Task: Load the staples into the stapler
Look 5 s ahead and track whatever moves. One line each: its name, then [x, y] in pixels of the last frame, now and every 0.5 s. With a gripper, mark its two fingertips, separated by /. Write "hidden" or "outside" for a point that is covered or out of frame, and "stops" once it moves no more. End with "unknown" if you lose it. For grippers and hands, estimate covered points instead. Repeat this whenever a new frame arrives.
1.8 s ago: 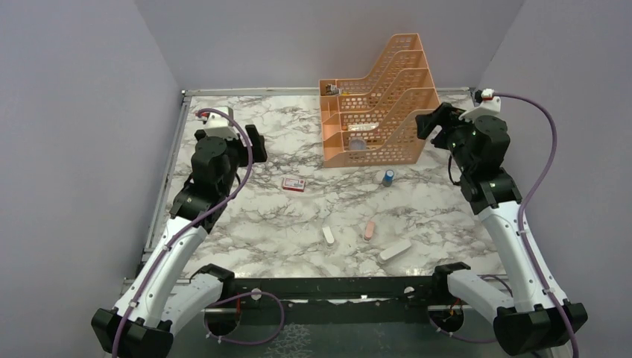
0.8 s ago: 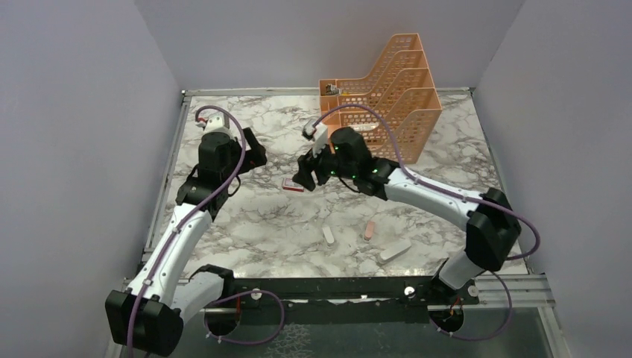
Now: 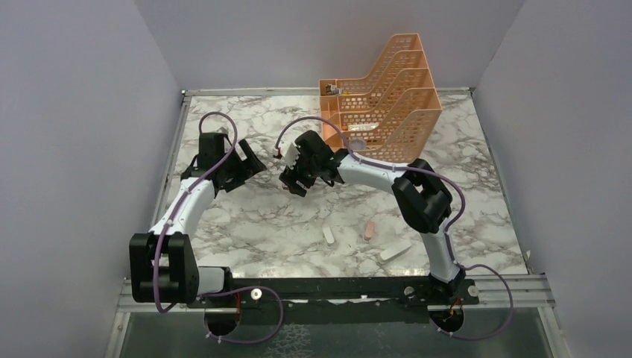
robot's left gripper: [245, 180]/[265, 167] [256, 188]/[270, 177] [268, 184]/[278, 173] [276, 181]/[280, 177] [280, 182]/[283, 180] stops
robot's right gripper: [291, 192]/[298, 175] [296, 195]/[299, 183] [294, 194]/[296, 184] [294, 194]/[296, 185] [294, 195]/[296, 185] [293, 196]/[294, 186] [298, 194]/[306, 176] [298, 176]/[312, 169] [299, 189]/[310, 185] [309, 188]/[313, 186] [312, 187]/[312, 187]

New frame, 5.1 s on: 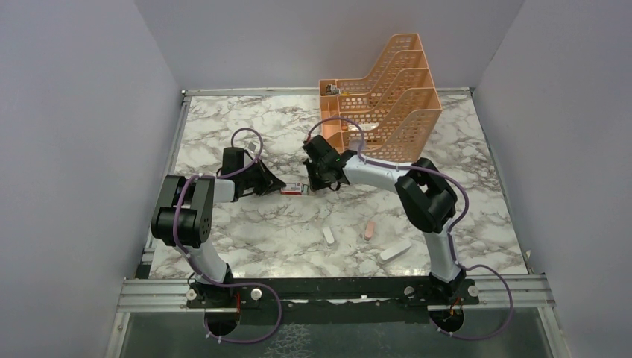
inner tray of staples: [300, 189] [312, 190] [316, 191] [316, 190] [316, 189] stops
robot's left gripper: [284, 184]/[284, 183] [283, 184]/[284, 183] [269, 182]/[280, 174] [280, 194]/[295, 187] [289, 194]/[298, 188] [287, 184]/[294, 179] [278, 176]/[290, 169] [265, 184]/[287, 174] [269, 200]/[285, 192] [271, 205]/[286, 197] [272, 209]/[286, 202]
robot's right gripper: [313, 187]/[313, 187] [328, 190]/[328, 190] [328, 187]/[341, 185] [317, 199]/[327, 196] [311, 200]/[317, 200] [313, 195]/[319, 195] [321, 187]/[334, 185] [329, 229]/[347, 220] [329, 249]/[341, 243] [326, 242]/[334, 238] [325, 241]/[333, 237]

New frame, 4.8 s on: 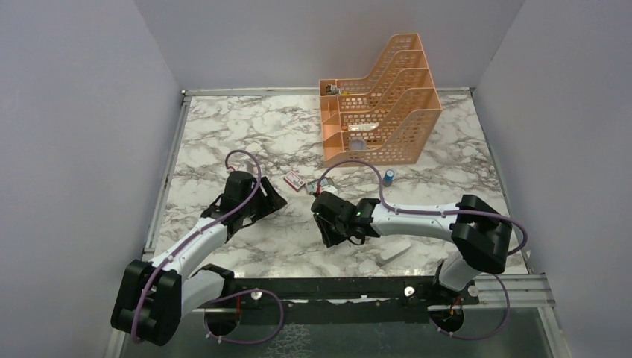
robot's left gripper: [271, 208]/[286, 202] [274, 210]/[288, 203] [293, 215]/[306, 211] [312, 216]/[322, 216] [315, 211]/[324, 211] [320, 208]/[321, 208] [318, 212]/[319, 213] [320, 207]/[321, 207] stops
robot's right gripper: [324, 241]/[333, 237] [327, 238]/[332, 235] [323, 209]/[329, 210] [321, 204]/[325, 205] [321, 204]/[325, 205] [327, 201]/[331, 203] [340, 193]/[345, 195] [342, 188]/[353, 193] [334, 186]/[346, 198] [329, 188]/[339, 199] [327, 187]/[331, 192]

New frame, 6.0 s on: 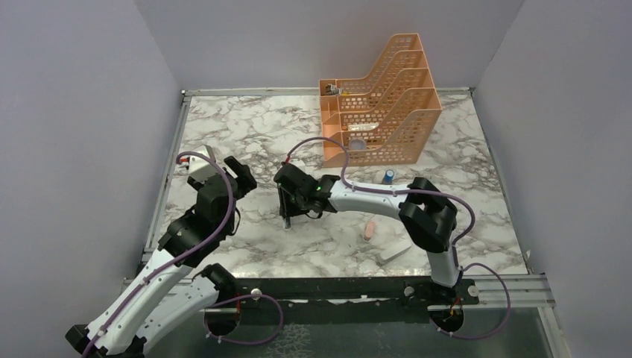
small pink stapler: [369, 229] [369, 229] [369, 229] [369, 229] [369, 229] [369, 229] hidden hidden [356, 217] [352, 213] [352, 213]
robot's left gripper: [224, 176]/[246, 166] [212, 181]/[239, 169] [212, 182]/[240, 170] [214, 183]/[242, 172] [243, 187]/[273, 183] [293, 179]/[316, 180] [310, 185]/[332, 186] [319, 193]/[340, 194] [330, 214]/[344, 217] [341, 216]/[344, 217] [344, 219]/[345, 219]
robot's right gripper: [282, 213]/[290, 211] [279, 218]/[288, 215] [279, 219]/[291, 215] [284, 213]/[299, 208] [347, 208]/[371, 208] [363, 227]/[378, 228] [365, 235]/[379, 236] [364, 231]/[370, 231] [352, 221]/[357, 223] [347, 216]/[350, 218] [347, 215]/[351, 218]

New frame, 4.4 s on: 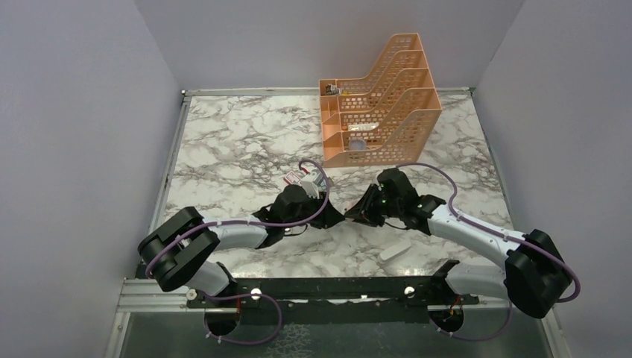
small pink stapler: [352, 214] [352, 213] [354, 213] [355, 212] [354, 213] [358, 211] [366, 209] [381, 213] stops
robot's right gripper: [347, 215]/[351, 218] [347, 215]/[351, 218] [355, 216]/[359, 219] [363, 203]/[368, 206] [353, 206]/[368, 214] [352, 205]/[360, 211] [362, 203]/[369, 206] [379, 209]/[388, 211] [383, 210]/[393, 211] stops

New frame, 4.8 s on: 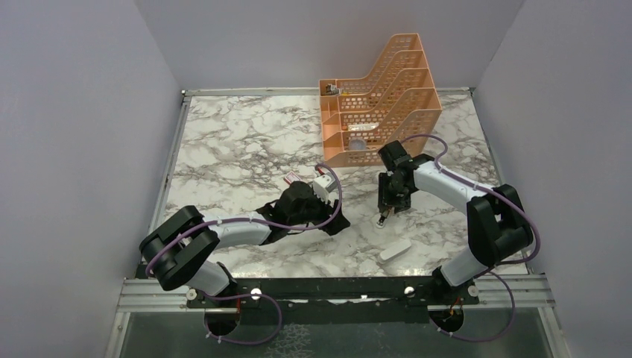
long white stapler: [395, 250] [395, 250] [395, 250] [394, 250] [368, 246] [351, 231] hidden hidden [355, 207] [349, 201] [345, 197]
robot's left gripper: [336, 212]/[350, 223] [337, 210]/[351, 222] [334, 204]/[349, 214] [330, 203]/[347, 212] [322, 188]/[342, 192] [302, 188]/[323, 187] [300, 189]/[321, 188] [307, 194]/[328, 194] [320, 207]/[333, 208] [329, 213]/[341, 214] [334, 210]/[340, 211]
robot's right gripper: [382, 210]/[395, 211] [385, 202]/[402, 207] [391, 236]/[407, 247] [388, 244]/[397, 251] [367, 242]/[375, 245] [345, 227]/[354, 228] [342, 233]/[359, 233] [346, 241]/[355, 240] [347, 215]/[354, 217] [340, 205]/[346, 210] [338, 206]/[343, 211]

